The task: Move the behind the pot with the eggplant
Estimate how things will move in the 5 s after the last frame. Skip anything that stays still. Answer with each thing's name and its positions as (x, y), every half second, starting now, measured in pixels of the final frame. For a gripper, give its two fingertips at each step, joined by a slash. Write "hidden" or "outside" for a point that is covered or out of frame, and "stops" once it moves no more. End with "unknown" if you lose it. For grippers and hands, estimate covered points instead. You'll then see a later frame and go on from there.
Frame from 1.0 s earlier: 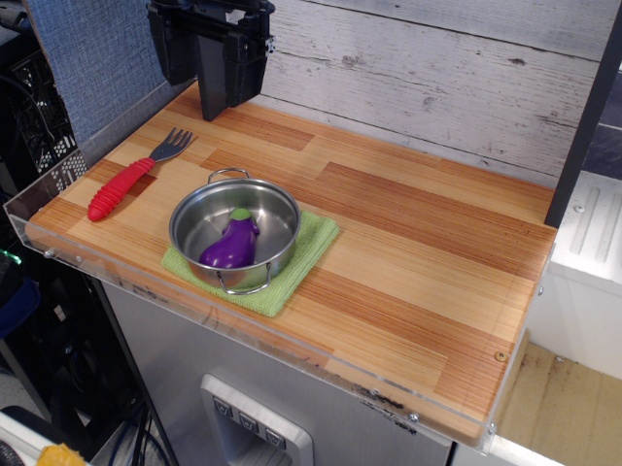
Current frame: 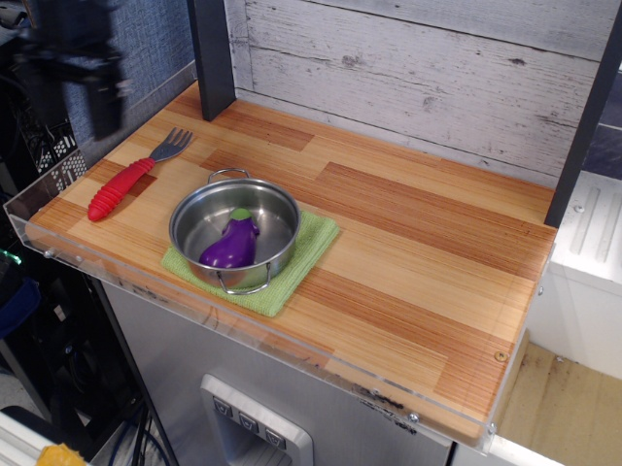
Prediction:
red-handled fork: (136, 174) (136, 174) (136, 174) (134, 172) (121, 165) (116, 153) (137, 101) (235, 88) (374, 135) (418, 188) (433, 214)
black robot gripper: (47, 116)/(107, 137) (36, 162)/(95, 184) (65, 163)/(121, 183) (85, 181)/(134, 200) (99, 174)/(127, 185) (93, 162)/(121, 173) (113, 110)/(145, 121) (211, 95)/(249, 108) (352, 146)/(388, 159) (392, 202)/(427, 217) (408, 227)/(441, 243)

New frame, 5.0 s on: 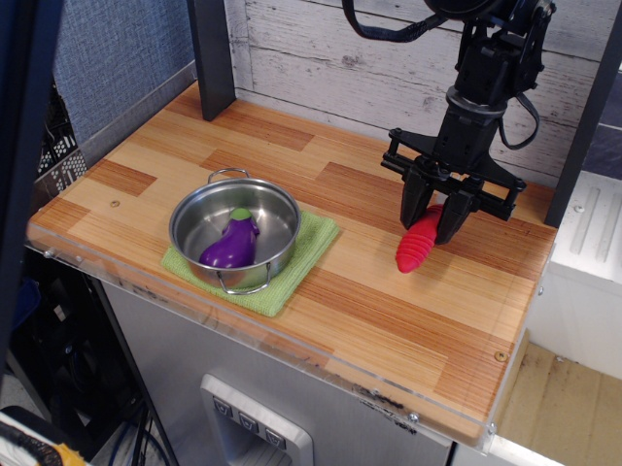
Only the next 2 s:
red-handled fork: (433, 214) (430, 232) (428, 243) stops
black robot gripper: (408, 227)/(441, 243) (405, 236)/(444, 254) (382, 221)/(430, 241) (330, 168)/(389, 192) (279, 116)/(348, 142)

